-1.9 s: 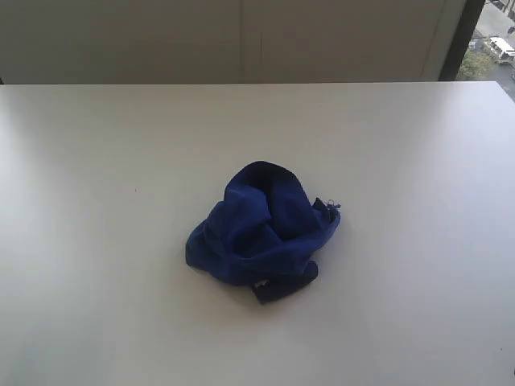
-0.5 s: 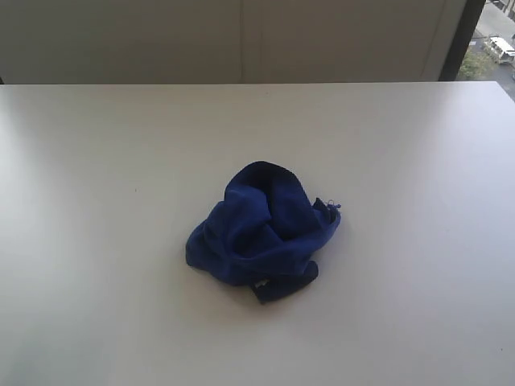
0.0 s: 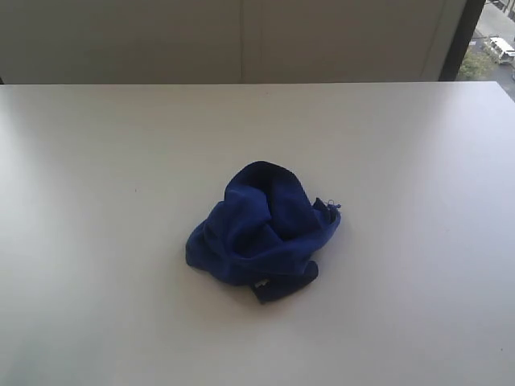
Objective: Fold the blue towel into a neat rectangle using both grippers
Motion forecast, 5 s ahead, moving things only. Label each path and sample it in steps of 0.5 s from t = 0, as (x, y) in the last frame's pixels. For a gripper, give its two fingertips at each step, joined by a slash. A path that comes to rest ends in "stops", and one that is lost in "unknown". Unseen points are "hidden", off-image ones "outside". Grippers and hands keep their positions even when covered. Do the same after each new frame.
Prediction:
blue towel: (262, 233) (262, 233) (262, 233) (262, 233) (263, 232) (269, 224) (290, 153) (304, 109) (329, 111) (348, 117) (350, 115)
robot's right gripper: outside (445, 153)/(445, 153) (343, 213)/(359, 222) (330, 206)/(346, 216) (327, 225)/(332, 229) (329, 165)/(330, 165) (307, 0)/(308, 1) outside outside outside outside

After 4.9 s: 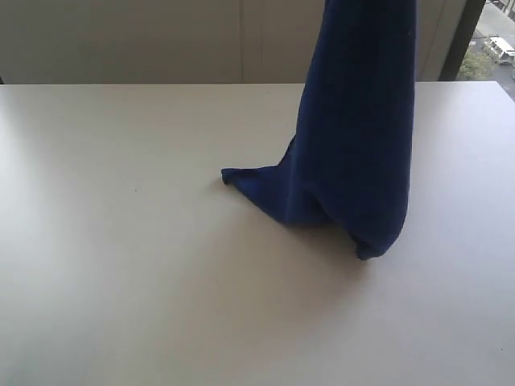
blue towel: (351, 117) (346, 111) (341, 110) (336, 113) (331, 127) (331, 142) (340, 174) (340, 201) (334, 213) (334, 212) (326, 207)
robot's left gripper: outside outside outside outside outside (104, 140)/(107, 141) (167, 139)/(169, 140) (206, 145)/(210, 147) (224, 160)/(241, 183) (225, 167)/(238, 202) (231, 183)/(234, 192)
robot's right gripper: outside outside outside outside outside outside outside (369, 100)/(370, 100) (370, 139)/(372, 139) stops

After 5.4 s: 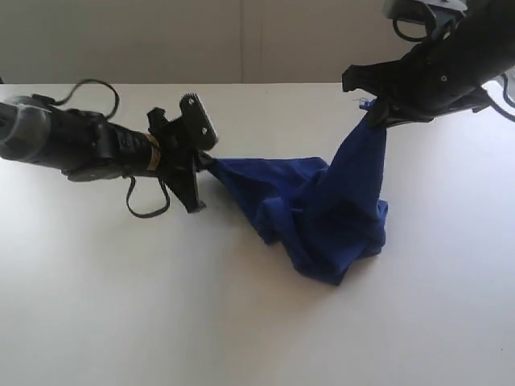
blue towel: (319, 203) (268, 157) (278, 234) (269, 262) (260, 290) (254, 287) (252, 274) (251, 267) (249, 257) (248, 250) (247, 244)
robot's left gripper: (210, 159)/(212, 162) (54, 28)/(59, 31) (32, 101)/(37, 104) outside/(4, 109) outside (44, 139)/(49, 141) (109, 184)/(113, 185) (97, 163)/(101, 163) (96, 171)/(99, 171) (75, 168)/(97, 166) (58, 167)/(104, 162)
robot's right gripper: (372, 118)/(373, 119) (509, 2)/(510, 2) outside outside outside (454, 107)/(456, 108) (380, 157)/(381, 157) (385, 141)/(386, 141) (392, 142)/(393, 142) (404, 149)/(405, 150) (398, 135)/(419, 146)

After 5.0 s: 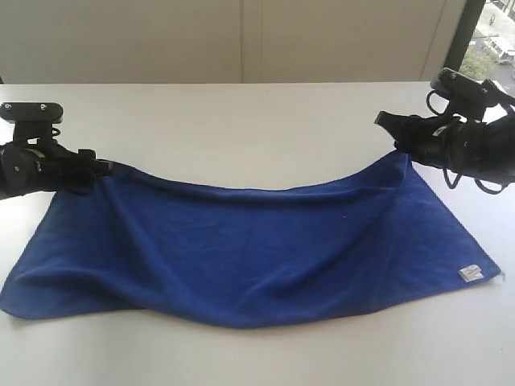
robot's left gripper: (58, 167)/(104, 162) (50, 140)/(100, 141) (72, 218)/(74, 218) (41, 300)/(44, 300) (38, 308)/(41, 308) (16, 325)/(18, 326) (13, 300)/(16, 301) (69, 197)/(72, 198) (76, 188)/(78, 189) (82, 175)/(84, 175) (81, 168)/(84, 168)
robot's right gripper: (398, 135)/(419, 146) (392, 118)/(430, 130) (406, 183)/(407, 183) (424, 243)/(424, 243) (425, 266)/(425, 266) (440, 267)/(441, 267) (452, 231)/(452, 231) (425, 160)/(426, 160) (407, 167)/(407, 167) (435, 172)/(435, 172) (445, 149)/(445, 149)

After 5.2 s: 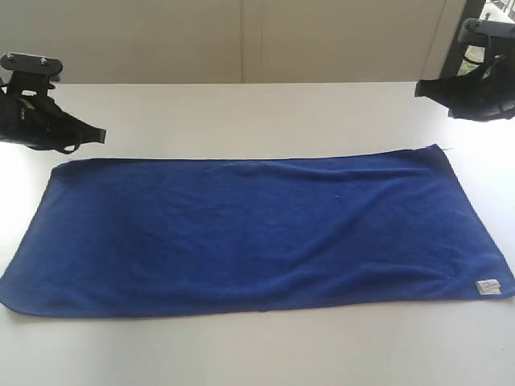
robot's left gripper: (76, 134)/(78, 134) (95, 165)/(97, 165) (98, 158)/(100, 158) (97, 150)/(99, 150) (75, 148)/(78, 148) (40, 233)/(43, 233) (37, 261)/(40, 261) (38, 265)/(41, 266) (38, 263)/(42, 263) (21, 199)/(24, 199) outside
robot's right gripper: (454, 114)/(454, 114) (415, 157)/(415, 157) (422, 157)/(423, 157) (431, 140)/(431, 140) (454, 150)/(454, 150) (475, 237)/(475, 237) (475, 275)/(475, 275) (480, 279)/(481, 279) (486, 279)/(486, 279) (504, 189)/(504, 189) outside

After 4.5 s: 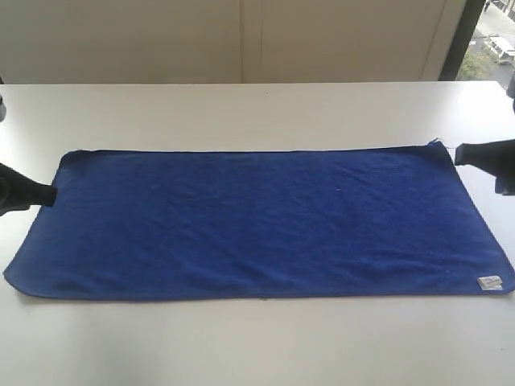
blue towel: (257, 225) (257, 225) (257, 225) (257, 225) (257, 225) (257, 225) (257, 225) (273, 226) (290, 227) (307, 228) (349, 225)
robot's left gripper: (21, 199)/(24, 199) outside outside stops
robot's right gripper: (504, 189)/(504, 189) outside outside outside (480, 182)/(482, 182) (455, 195)/(485, 199) (452, 192)/(484, 194) (446, 202)/(477, 205) (460, 205)/(461, 205) outside outside

